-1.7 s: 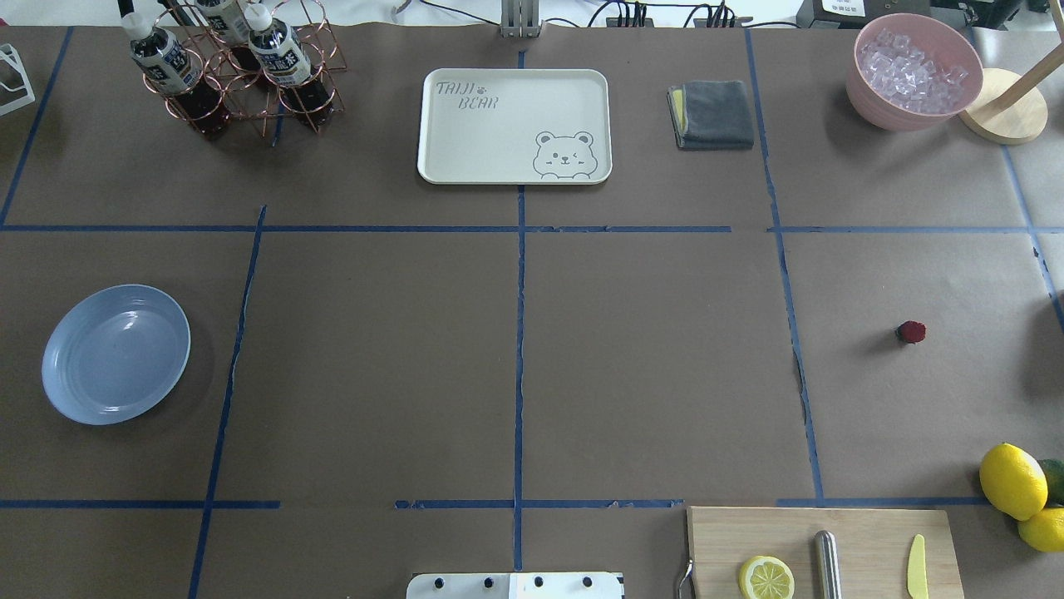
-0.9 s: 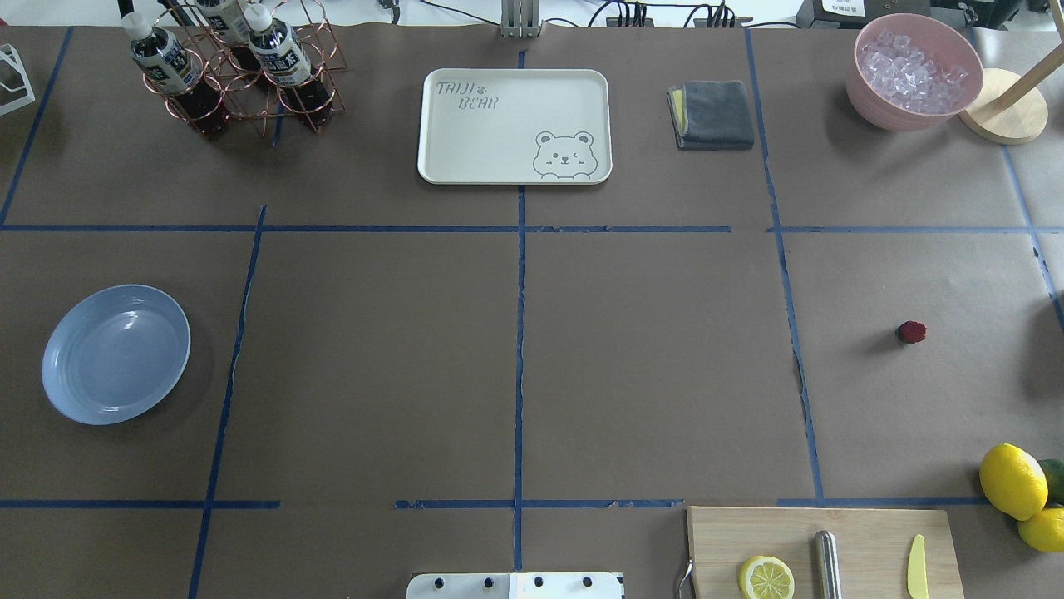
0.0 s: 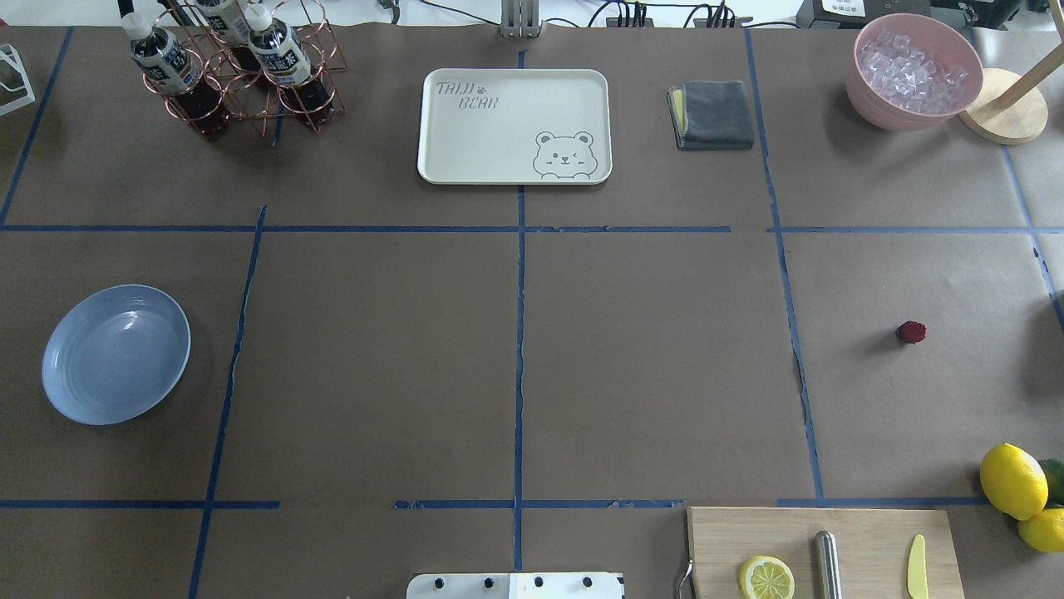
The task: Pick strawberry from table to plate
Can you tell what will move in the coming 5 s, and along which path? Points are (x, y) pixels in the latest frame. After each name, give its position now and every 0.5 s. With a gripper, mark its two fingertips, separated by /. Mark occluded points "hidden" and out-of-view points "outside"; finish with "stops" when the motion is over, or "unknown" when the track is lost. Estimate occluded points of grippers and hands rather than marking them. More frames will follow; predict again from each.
blue plate: (116, 354) (116, 354) (116, 354) (252, 349) (389, 343) (458, 346) (493, 354) (525, 361) stops
robot's left gripper: outside (24, 322)/(69, 339) (54, 340)/(85, 352) (101, 338)/(103, 338) (285, 334)/(287, 334) (456, 381)/(459, 380) (466, 376)/(469, 375) (460, 375)/(464, 374) (445, 376)/(479, 369) (444, 373)/(491, 363) (442, 369)/(493, 357)
robot's right gripper: outside outside outside outside outside outside outside outside outside (980, 304)/(1039, 301) (913, 323)/(971, 321)

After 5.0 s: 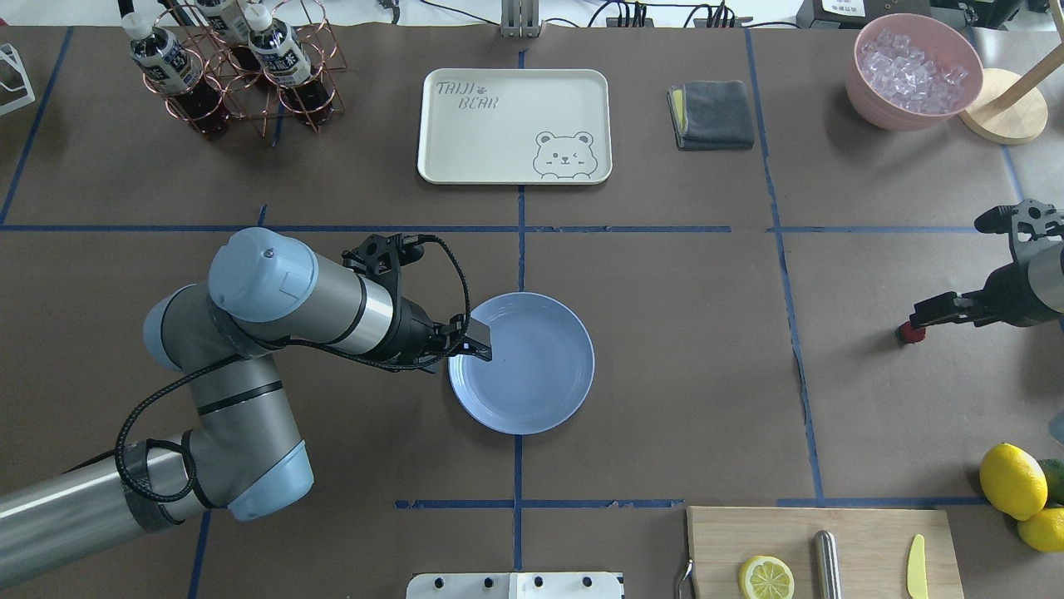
red strawberry: (911, 333) (911, 333) (911, 333) (904, 331) (843, 315) (708, 322) (565, 343) hidden hidden hidden hidden
robot's left gripper: (442, 369)/(493, 357) (440, 369)/(491, 357) (439, 369)/(490, 356) (438, 369)/(489, 356) (440, 368)/(491, 355) (419, 343)/(471, 328) (321, 259)/(370, 235) (298, 238)/(346, 210) (296, 238)/(346, 210) (296, 239)/(347, 210) (281, 242)/(331, 218)
robot's right gripper: (910, 325)/(968, 322) (891, 335)/(943, 331) (882, 334)/(930, 330) (891, 335)/(914, 333) (854, 318)/(873, 320) (694, 312)/(713, 318) (541, 341)/(561, 350) (499, 352)/(519, 361) (510, 348)/(529, 356) (503, 346)/(536, 360) (530, 330)/(589, 357)

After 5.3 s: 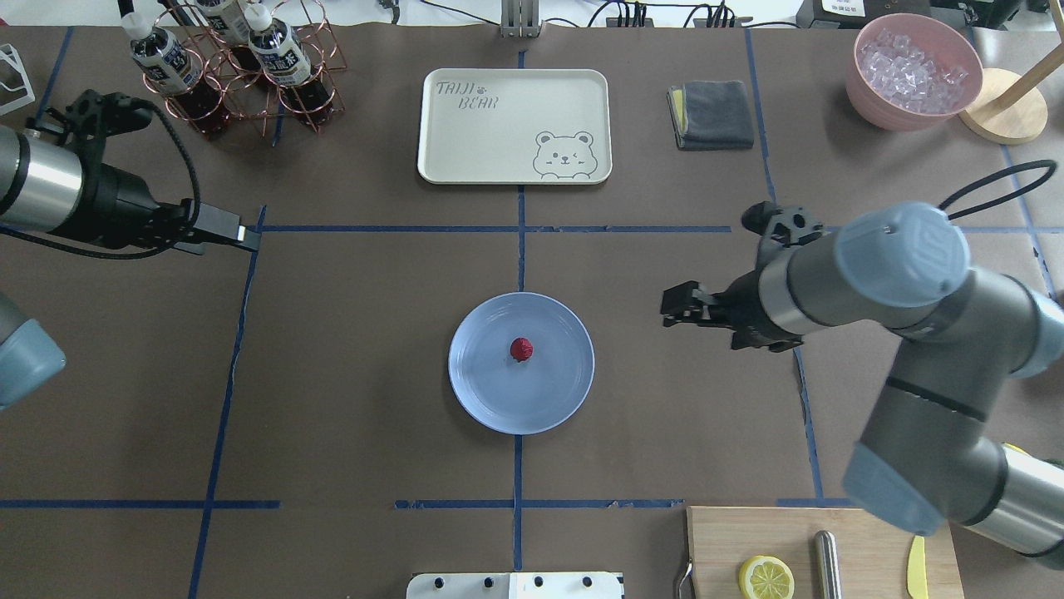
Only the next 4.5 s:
robot's left gripper: (214, 249)/(263, 244) (44, 236)/(92, 259) outside outside outside outside outside outside stops
robot's right gripper: (660, 320)/(721, 341) (879, 301)/(944, 303) (1062, 289)/outside outside outside outside stops

